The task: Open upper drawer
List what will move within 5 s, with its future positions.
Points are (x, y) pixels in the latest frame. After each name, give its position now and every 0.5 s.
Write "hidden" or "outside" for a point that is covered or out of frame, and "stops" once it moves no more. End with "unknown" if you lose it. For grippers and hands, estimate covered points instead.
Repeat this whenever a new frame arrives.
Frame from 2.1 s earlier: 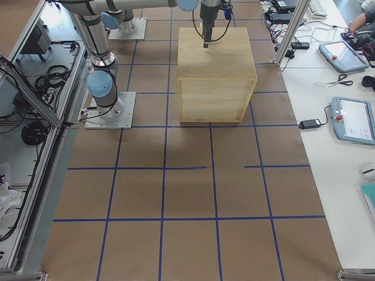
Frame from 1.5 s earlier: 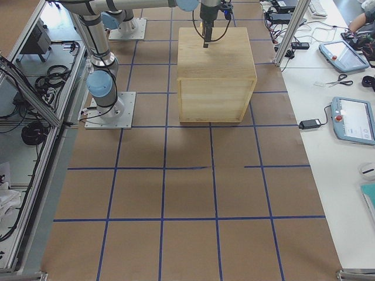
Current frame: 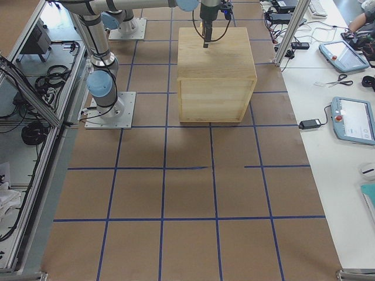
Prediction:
wooden upper drawer: hidden hidden (214, 42) (214, 39) (215, 36) (215, 34) stops

